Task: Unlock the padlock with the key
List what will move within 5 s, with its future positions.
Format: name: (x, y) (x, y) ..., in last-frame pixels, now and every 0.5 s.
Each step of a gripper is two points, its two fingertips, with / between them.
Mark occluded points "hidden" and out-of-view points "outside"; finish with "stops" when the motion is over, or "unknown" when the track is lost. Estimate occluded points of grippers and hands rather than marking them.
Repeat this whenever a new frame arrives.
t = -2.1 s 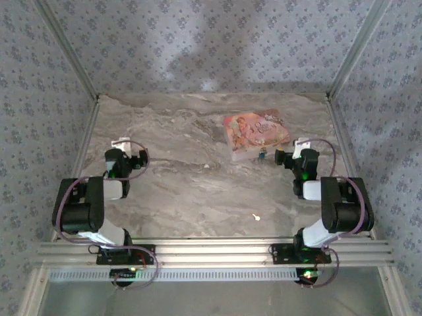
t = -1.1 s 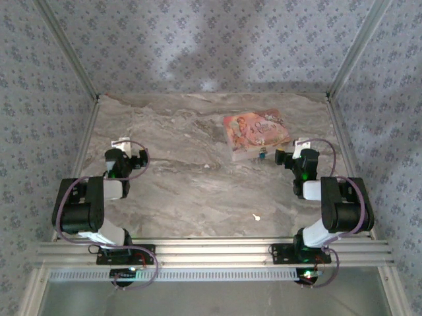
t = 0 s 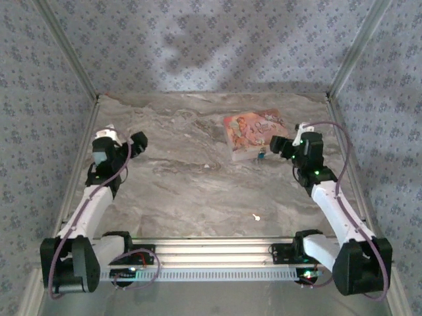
robot's left gripper: (122, 143)/(141, 134) (171, 156)/(187, 151) (174, 153)/(191, 148) (174, 153)/(190, 148) (173, 153)/(190, 148) (173, 153)/(190, 147) (185, 143)/(195, 141) (203, 136)/(207, 138) (221, 146)/(225, 149) (224, 149)/(225, 149) (224, 149)/(225, 149)
robot's right gripper: (275, 138)/(295, 142) (254, 194)/(269, 196) (256, 215)/(267, 216) (255, 218)/(263, 219) (257, 218)/(260, 218) (254, 213)/(254, 213) (244, 177)/(245, 177) (228, 157)/(228, 157) (221, 159)/(221, 158) (221, 157)/(221, 157) (224, 161)/(228, 155)

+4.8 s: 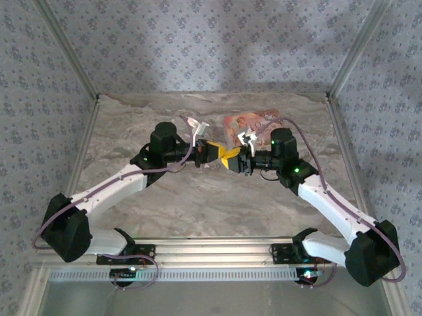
small blue padlock: hidden hidden hidden hidden hidden hidden (262, 154) hidden hidden hidden (233, 161)
pink illustrated box: (256, 134) (256, 134) (256, 134) (256, 134) (256, 134) (256, 134) (256, 134) (256, 134) (256, 134) (249, 142) (239, 142)
robot's left gripper: (225, 150)/(225, 150) (224, 149)/(225, 149) (224, 148)/(224, 149) (223, 148)/(224, 148) (222, 147)/(225, 150) (212, 138)/(222, 143) (236, 139)/(248, 144) (250, 146)/(262, 155) (246, 148)/(257, 156) (232, 154)/(244, 163) (215, 147)/(228, 155)
robot's right gripper: (222, 160)/(224, 157) (221, 161)/(225, 154) (219, 161)/(221, 157) (221, 159)/(221, 159) (225, 158)/(225, 158) (237, 157)/(237, 157) (281, 158)/(282, 158) (296, 167)/(296, 167) (295, 168)/(296, 168) (291, 167)/(291, 167) (275, 162)/(275, 162)

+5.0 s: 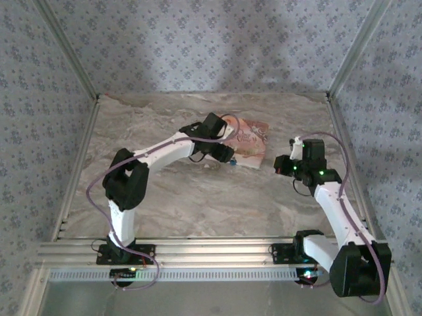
small blue padlock: (233, 161) (222, 162) (223, 161) hidden hidden hidden hidden hidden hidden hidden hidden
pink illustrated box: (239, 142) (231, 142) (229, 142) (229, 142) (229, 142) (229, 141) (229, 141) (229, 141) (230, 143) (231, 146) (231, 146)
robot's left gripper: (216, 147)/(228, 155) (202, 148)/(217, 156) (209, 159)/(223, 165) (213, 164)/(226, 169) (218, 163)/(230, 166) (221, 163)/(230, 164) (224, 163)/(231, 164) (224, 163)/(228, 163) (226, 167)/(230, 167) (228, 170)/(231, 170) (229, 171)/(232, 170)
robot's right gripper: (275, 162)/(275, 162) (258, 155)/(258, 155) (244, 144)/(244, 145) (244, 147)/(244, 147) (243, 147)/(244, 147) (243, 147)/(243, 147) (243, 147)/(243, 147) (243, 146)/(243, 146) (245, 151)/(245, 151) (243, 180)/(243, 180) (241, 181)/(241, 181)

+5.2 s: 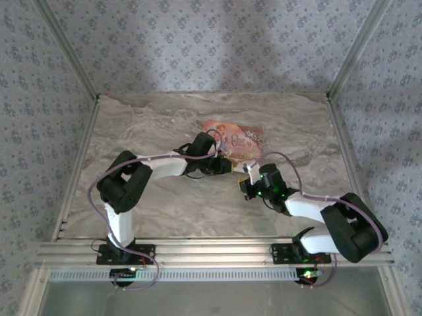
robot's left gripper: (229, 171)/(232, 170) (229, 171)/(232, 170) (229, 171)/(232, 170) (229, 171)/(232, 170) (229, 170)/(232, 170) (229, 170)/(232, 169) (229, 169)/(232, 168) (229, 169)/(232, 168) (229, 166)/(232, 165) (229, 164)/(231, 163) (228, 160)/(231, 159)
robot's right gripper: (240, 182)/(240, 182) (237, 179)/(237, 179) (237, 178)/(237, 177) (237, 177)/(237, 177) (236, 176)/(236, 176) (236, 176)/(237, 175) (235, 174)/(236, 174) (235, 174)/(235, 174) (233, 169)/(233, 169) (232, 167)/(232, 167) (231, 162)/(231, 162)

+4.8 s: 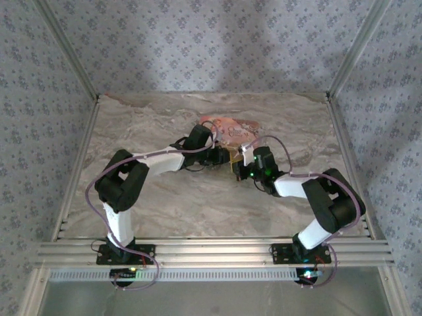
robot's left gripper: (228, 161)/(231, 160) (228, 163)/(231, 162) (228, 164)/(233, 162) (222, 168)/(231, 165) (209, 170)/(216, 164) (211, 165)/(215, 159) (213, 168)/(217, 163) (216, 166)/(219, 161) (218, 162)/(219, 160) stops
robot's right gripper: (231, 163)/(231, 163) (232, 166)/(232, 166) (232, 168)/(232, 167) (227, 168)/(227, 168) (222, 168)/(222, 168) (220, 168)/(221, 168) (220, 169)/(220, 169) (219, 168)/(219, 168) (219, 168)/(219, 168) (223, 162)/(229, 162) (224, 163)/(234, 155)

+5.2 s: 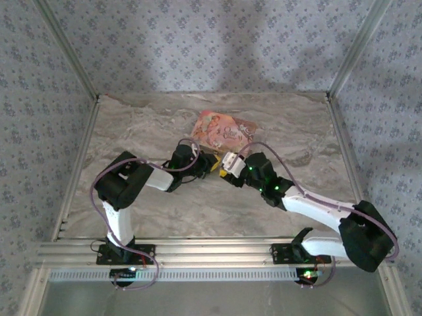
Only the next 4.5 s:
robot's right gripper: (222, 170)/(229, 158) (223, 176)/(227, 165) (223, 173)/(225, 165) (221, 168)/(223, 162) stops

